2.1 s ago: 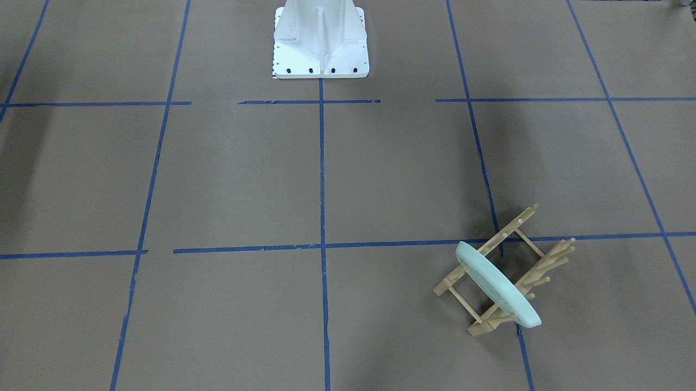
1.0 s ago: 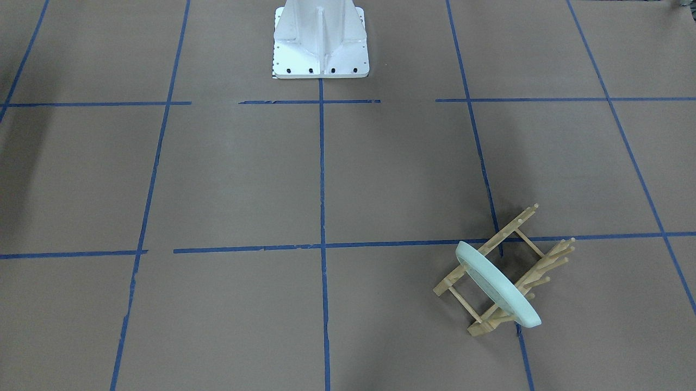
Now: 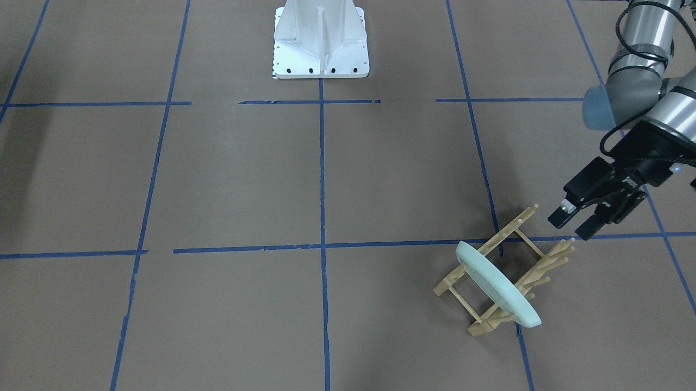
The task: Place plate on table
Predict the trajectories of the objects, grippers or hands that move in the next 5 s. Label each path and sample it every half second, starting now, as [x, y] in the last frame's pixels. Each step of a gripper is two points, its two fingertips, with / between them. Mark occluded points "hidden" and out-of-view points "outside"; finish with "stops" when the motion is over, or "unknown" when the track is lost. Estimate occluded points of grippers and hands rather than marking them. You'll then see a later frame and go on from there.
pale mint plate: [498, 285] [498, 285] [498, 285] [498, 285] [498, 285] [496, 287] [495, 288] [496, 290] [499, 293] [501, 295] [535, 286]
robot's left gripper: [583, 237]/[557, 224] [507, 267]/[489, 269] [503, 283]/[486, 289] [519, 290]/[509, 294] [522, 293]/[516, 295] [515, 296]/[507, 298] [505, 297]/[497, 299] [499, 295]/[492, 297] [493, 294]/[488, 295] [495, 294]/[494, 294] [531, 287]/[530, 287]

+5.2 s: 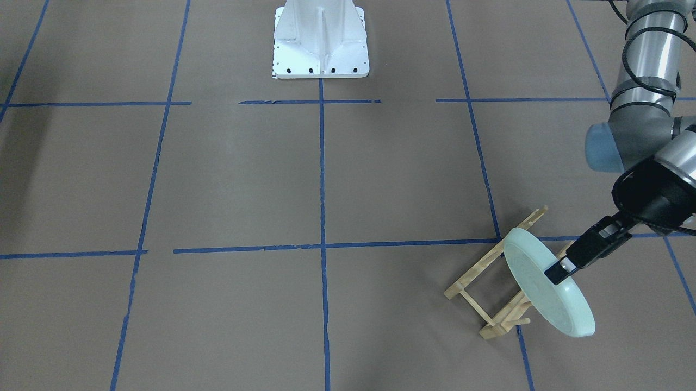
pale mint plate: [549, 282] [561, 255] [523, 180] [474, 159] [424, 152] [416, 159] [412, 168] [413, 171] stops
robot's left gripper: [549, 279]/[549, 280] [571, 250]/[571, 249] [524, 161]/[523, 160] [424, 123]/[422, 123] [382, 134]/[380, 134] [378, 152]/[377, 151] [377, 158]/[376, 158] [383, 159]/[363, 156] [414, 162]/[370, 153] [527, 192]/[473, 171] [670, 209]/[621, 188]

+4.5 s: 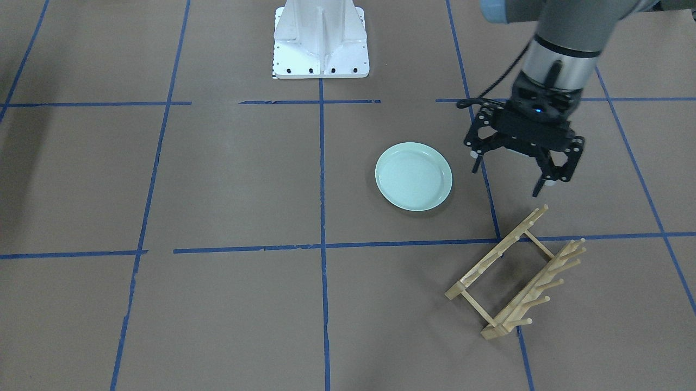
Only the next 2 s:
robot's left gripper: [532, 193]/[478, 172] [674, 209]/[626, 188] outside outside outside

